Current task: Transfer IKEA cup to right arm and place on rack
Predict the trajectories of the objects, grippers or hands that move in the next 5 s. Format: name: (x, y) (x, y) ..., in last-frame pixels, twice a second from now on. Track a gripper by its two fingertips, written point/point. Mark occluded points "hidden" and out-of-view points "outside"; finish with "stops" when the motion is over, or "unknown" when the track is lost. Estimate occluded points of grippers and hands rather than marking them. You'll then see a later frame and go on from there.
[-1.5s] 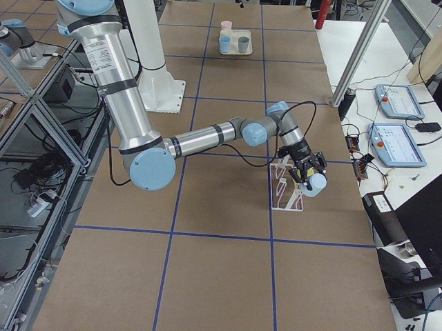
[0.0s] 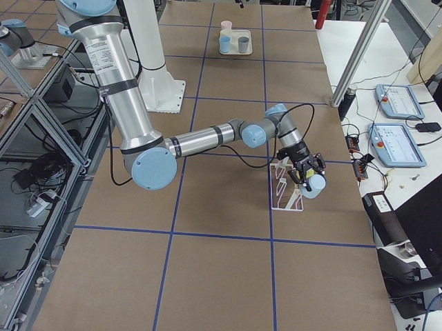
robot's left gripper: (248, 3)/(243, 9) (248, 3)/(243, 9) (248, 3)/(243, 9) (247, 3)/(242, 9) (246, 3)/(241, 9) (246, 5)/(242, 11) (247, 18)/(244, 22) (247, 31)/(246, 37) (247, 38)/(246, 41) (247, 39)/(247, 39) (248, 34)/(248, 34)
robot's right gripper: (311, 191)/(324, 182) (310, 191)/(324, 182) (308, 190)/(325, 178) (306, 174)/(323, 161) (287, 148)/(307, 139) (265, 122)/(285, 122) (248, 100)/(264, 105) (243, 92)/(258, 98) (242, 92)/(257, 98) (242, 91)/(256, 97) (238, 90)/(252, 96)

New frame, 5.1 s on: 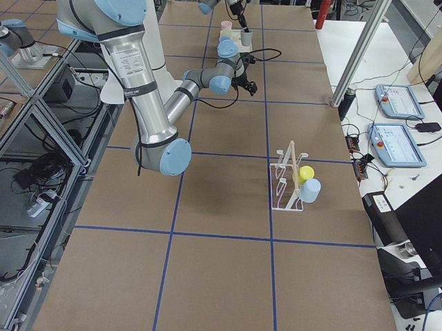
grey cup: (247, 37) (243, 39) (239, 41) (235, 44) (231, 50) (229, 55) (229, 58) (229, 62) (230, 63) (232, 64) (236, 66)
robot's left gripper: (248, 34)/(248, 34) (246, 31)/(246, 31) (242, 36)/(242, 36) (235, 45)/(235, 45) (230, 54)/(230, 53) (229, 58)/(229, 58) (229, 60)/(229, 60) (229, 61)/(229, 61) stops
robot's right gripper: (237, 90)/(252, 95) (234, 86)/(249, 90) (227, 82)/(242, 86) (224, 80)/(238, 84) (223, 74)/(238, 78) (222, 71)/(237, 75) (221, 70)/(235, 73) stops

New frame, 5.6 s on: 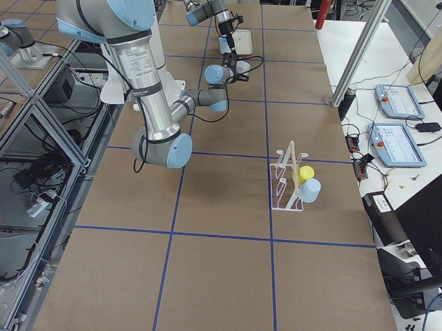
grey cup: (242, 68) (252, 77) (266, 88) (287, 102) (304, 122) (313, 139) (312, 149) (309, 151) (305, 153) (302, 157) (300, 159)
robot's left gripper: (235, 55)/(235, 56) (238, 38)/(237, 44) (243, 18)/(239, 25) (244, 8)/(239, 15) stops
robot's right gripper: (236, 75)/(247, 78) (243, 78)/(254, 80) (262, 93)/(274, 90) (284, 110)/(298, 103) (306, 130)/(321, 121) (310, 146)/(325, 138) (308, 155)/(322, 147) (305, 157)/(319, 149) (300, 160)/(314, 153) (296, 159)/(313, 150) (298, 144)/(316, 133)

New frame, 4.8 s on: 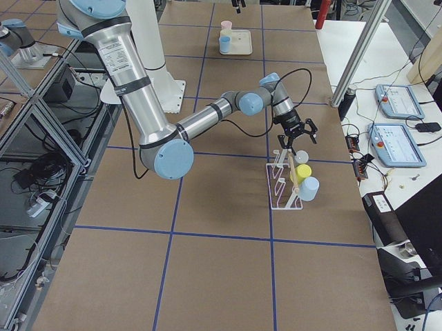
white cup: (226, 37) (226, 37) hidden hidden hidden (226, 37) (226, 37) (227, 35) (230, 29) (233, 22) (233, 23)
robot's left gripper: (244, 9)/(239, 14) (244, 9)/(239, 15) (245, 12)/(240, 18) (242, 13)/(238, 20) (237, 15)/(232, 21) (234, 21)/(230, 28) (232, 27)/(227, 33) (230, 32)/(228, 34) (229, 32)/(229, 32) (235, 18)/(235, 18) (239, 9)/(239, 10)
robot's right gripper: (296, 154)/(315, 143) (296, 127)/(315, 117) (274, 96)/(292, 92) (252, 78)/(266, 81) (242, 76)/(255, 81) (240, 75)/(252, 80) (239, 75)/(252, 80) (238, 75)/(251, 80) (238, 75)/(250, 80) (237, 75)/(250, 80) (232, 70)/(245, 74)

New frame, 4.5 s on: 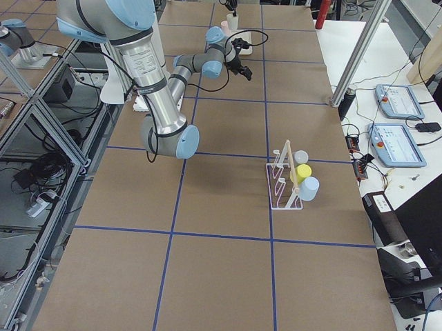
white cup: (233, 22) (233, 23) (233, 25) (232, 33) (231, 45) (230, 51) (230, 52) stops
robot's left gripper: (236, 18)/(235, 18) (239, 9)/(239, 10) (237, 17)/(237, 17) (232, 40)/(232, 40) (232, 47)/(232, 47) (231, 48)/(231, 48) (231, 50)/(231, 50) stops
robot's right gripper: (237, 75)/(249, 80) (232, 69)/(245, 74) (226, 67)/(239, 72) (223, 63)/(237, 67) (222, 59)/(237, 62) stops

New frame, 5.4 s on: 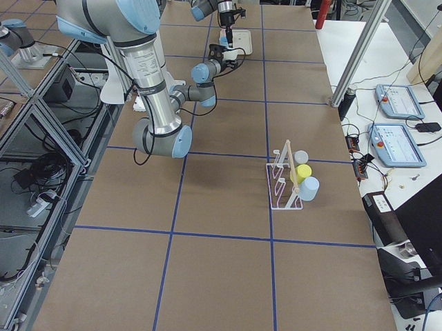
white cup: (231, 55) (234, 59) (237, 63) (243, 73) (252, 88) (261, 103) (268, 119) (273, 136) (278, 154) (280, 159) (282, 162)
robot's left gripper: (232, 53)/(232, 53) (232, 52)/(232, 52) (235, 46)/(234, 46) (241, 32)/(238, 35) (247, 11)/(241, 17) stops
robot's right gripper: (225, 58)/(237, 61) (227, 58)/(237, 61) (232, 67)/(242, 69) (238, 72)/(248, 73) (249, 87)/(260, 85) (256, 106)/(270, 100) (263, 128)/(278, 121) (268, 150)/(284, 144) (274, 163)/(289, 155) (277, 168)/(292, 160) (278, 170)/(293, 162)

